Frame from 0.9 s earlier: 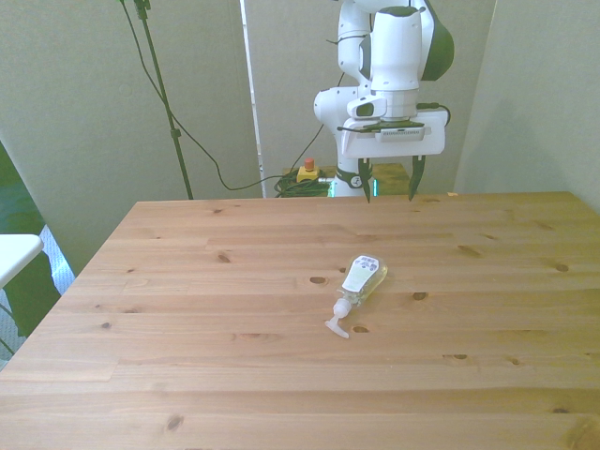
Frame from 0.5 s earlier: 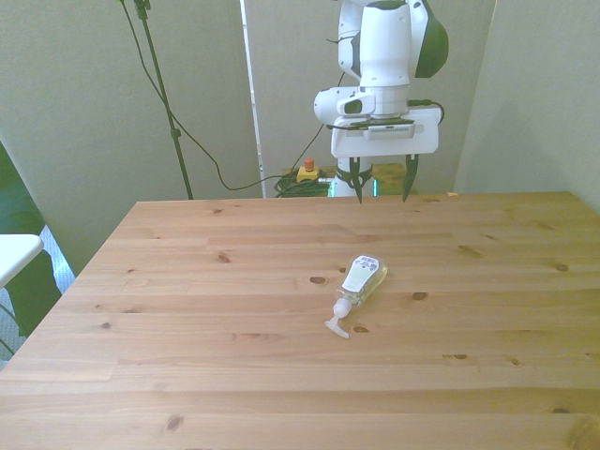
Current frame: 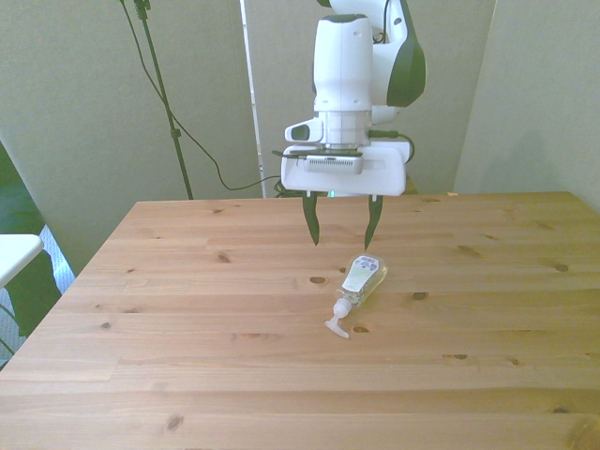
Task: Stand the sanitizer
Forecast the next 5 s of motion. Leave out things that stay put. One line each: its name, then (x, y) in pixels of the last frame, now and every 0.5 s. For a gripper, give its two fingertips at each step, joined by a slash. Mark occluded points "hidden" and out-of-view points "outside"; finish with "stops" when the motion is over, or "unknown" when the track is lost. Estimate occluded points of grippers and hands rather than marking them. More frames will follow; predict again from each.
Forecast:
clear sanitizer pump bottle: (357, 290) (357, 290) (357, 290) (357, 290) (355, 290) (351, 291) (347, 291) (339, 293) (328, 296) (319, 299) (318, 300)
robot gripper: (316, 246)/(366, 250) (306, 286)/(355, 296) (306, 307)/(355, 318) (308, 317)/(350, 328) (312, 319)/(339, 327) (316, 317)/(328, 320) (318, 293)/(330, 297) (315, 277)/(326, 282) (310, 265)/(320, 272) (305, 256)/(316, 266) (303, 259)/(321, 272)

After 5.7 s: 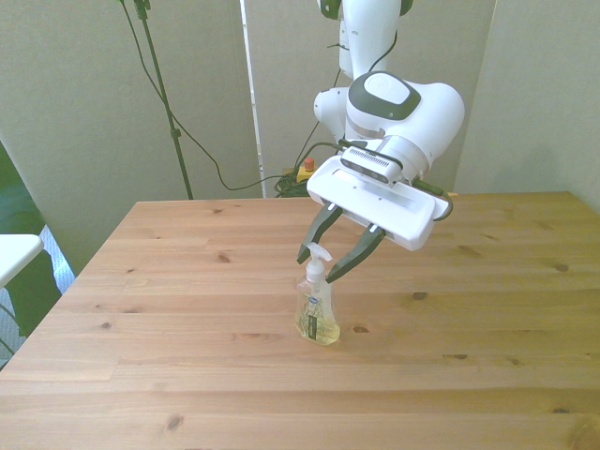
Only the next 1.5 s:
robot gripper: (299, 262)/(327, 281) (311, 241)/(360, 262) (331, 214)/(378, 226) (318, 181)/(363, 185)

